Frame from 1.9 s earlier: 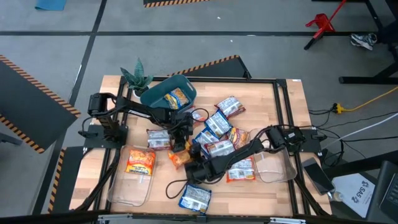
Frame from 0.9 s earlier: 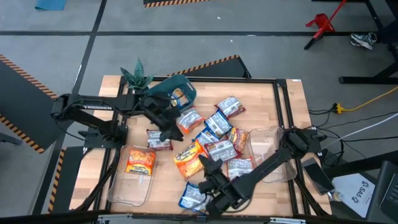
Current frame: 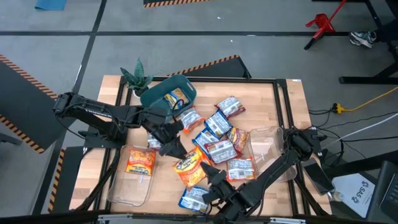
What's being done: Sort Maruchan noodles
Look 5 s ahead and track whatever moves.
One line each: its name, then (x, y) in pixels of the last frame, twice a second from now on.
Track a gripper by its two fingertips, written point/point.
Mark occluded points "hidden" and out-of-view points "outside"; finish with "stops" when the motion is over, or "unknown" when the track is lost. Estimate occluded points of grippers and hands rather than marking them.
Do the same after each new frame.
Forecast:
orange Maruchan noodle packet: (192, 167) (190, 165) (188, 162) (188, 163) (188, 163) (188, 165) (188, 166) (189, 167) (187, 173) (169, 187) (145, 194)
robot's left gripper: (187, 154)/(186, 159) (187, 156)/(185, 161) (188, 158)/(187, 163) (189, 160)/(187, 164) (189, 161)/(187, 164) (190, 159)/(188, 162) (190, 159)/(189, 162) (190, 159)/(189, 161) (189, 162)/(188, 165) (173, 188)/(172, 190) (139, 173)/(140, 176)
robot's right gripper: (201, 164)/(201, 163) (200, 161)/(199, 161) (197, 158)/(196, 157) (196, 158)/(196, 157) (196, 159)/(195, 158) (199, 162)/(199, 160) (196, 158)/(197, 155) (199, 162)/(201, 159) (204, 170)/(207, 166) (207, 174)/(210, 170) (204, 174)/(207, 168)

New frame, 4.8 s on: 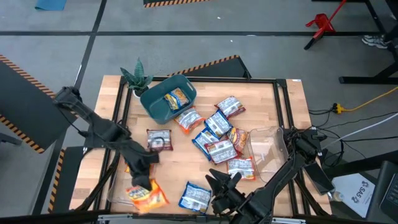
orange Maruchan noodle packet: (147, 196) (140, 192) (134, 188) (128, 185) (129, 188) (128, 188) (128, 189) (129, 189) (129, 189) (131, 188) (132, 186)
robot's left gripper: (150, 187)/(151, 190) (131, 168)/(131, 172) (133, 175)/(133, 179) (134, 181)/(134, 185) (134, 183)/(133, 187) (133, 184)/(132, 188) (136, 183)/(135, 188) (136, 183)/(136, 188) (136, 182)/(136, 187) (140, 180)/(140, 184) (172, 154)/(172, 161)
robot's right gripper: (206, 175)/(210, 170) (201, 171)/(204, 165) (200, 172)/(203, 165) (200, 172)/(203, 166) (201, 172)/(203, 166) (201, 172)/(204, 165) (201, 172)/(204, 165) (201, 172)/(204, 165) (201, 172)/(204, 165) (201, 171)/(204, 164) (202, 163)/(206, 156)

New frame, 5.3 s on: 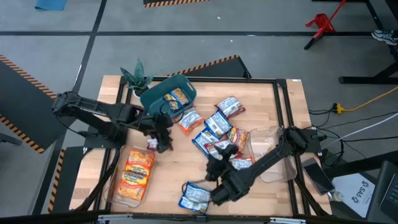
maroon Maruchan noodle packet: (159, 139) (159, 139) (159, 139) (164, 142) (169, 145) stops
robot's left gripper: (170, 134)/(172, 140) (154, 126)/(158, 131) (146, 129)/(150, 133) (152, 137)/(156, 140) (159, 140)/(163, 142) (173, 133)/(175, 136) (184, 136)/(182, 141) (183, 138)/(181, 145) (191, 153)/(191, 159) (190, 149)/(191, 155) (187, 144)/(187, 150)
robot's right gripper: (209, 152)/(214, 145) (212, 145)/(217, 138) (213, 144)/(217, 137) (213, 144)/(218, 138) (212, 145)/(217, 138) (209, 146)/(214, 139) (201, 159)/(203, 149) (214, 186)/(211, 175) (220, 183)/(221, 173) (204, 185)/(204, 174) (206, 159)/(203, 149)

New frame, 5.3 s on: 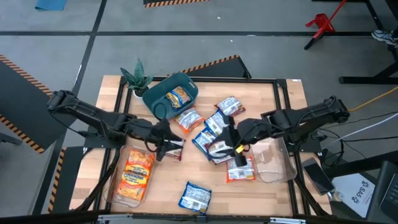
maroon Maruchan noodle packet: (171, 147) (171, 147) (171, 147) (171, 147) (171, 147) (173, 148) (178, 149) (184, 151) stops
robot's left gripper: (182, 141)/(182, 147) (179, 139)/(179, 145) (182, 148)/(182, 155) (180, 158)/(180, 165) (179, 158)/(180, 164) (177, 149)/(179, 155) (175, 142)/(179, 147) (187, 149)/(190, 155) (182, 141)/(183, 148) (174, 144)/(176, 150) (173, 147)/(176, 152)
robot's right gripper: (217, 154)/(214, 144) (230, 136)/(230, 127) (227, 142)/(226, 134) (230, 143)/(227, 134) (227, 147)/(226, 139) (225, 148)/(224, 140) (225, 148)/(224, 140) (225, 148)/(224, 140) (210, 155)/(210, 146) (196, 163)/(196, 154) (193, 152)/(196, 144)

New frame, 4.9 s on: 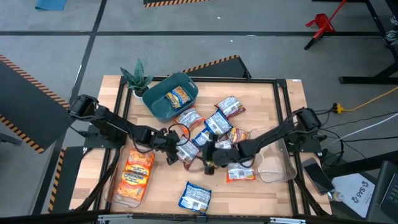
maroon Maruchan noodle packet: (185, 152) (184, 153) (184, 154) (184, 154) (184, 154) (181, 154) (210, 153) (238, 152) (259, 154) (265, 155) (268, 150)
robot's left gripper: (174, 147)/(176, 152) (173, 150)/(175, 155) (172, 150)/(175, 155) (173, 148)/(175, 153) (174, 147)/(176, 153) (175, 144)/(177, 150) (174, 138)/(175, 144) (173, 138)/(175, 144) (174, 138)/(175, 144) (175, 141)/(176, 147) (174, 143)/(176, 149)
robot's right gripper: (195, 156)/(196, 147) (189, 151)/(193, 142) (187, 150)/(190, 142) (188, 157)/(191, 149) (190, 153)/(190, 152) (186, 150)/(186, 150) (216, 139)/(216, 139) (257, 143)/(257, 143) (266, 154)/(266, 154) (269, 155)/(269, 155) (276, 144)/(276, 144)

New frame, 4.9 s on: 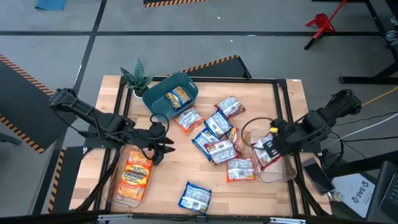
maroon Maruchan noodle packet: (221, 151) (221, 151) (221, 151) (221, 151) (221, 151) (221, 151) (221, 151) (221, 151) (222, 148) (224, 145) (224, 142)
robot's left gripper: (174, 143)/(176, 150) (175, 139)/(177, 145) (175, 137)/(177, 144) (175, 137)/(177, 143) (175, 137)/(177, 143) (181, 147)/(182, 153) (207, 151)/(207, 158) (211, 146)/(210, 153) (209, 148)/(208, 154) (208, 149)/(208, 155) (204, 150)/(204, 156)
robot's right gripper: (274, 147)/(274, 147) (280, 143)/(280, 143) (278, 143)/(278, 143) (279, 147)/(279, 146) (260, 149)/(266, 142) (237, 156)/(241, 149) (225, 163)/(226, 155) (223, 164)/(223, 155) (220, 161)/(219, 149) (220, 152)/(220, 148) (222, 146)/(223, 143)

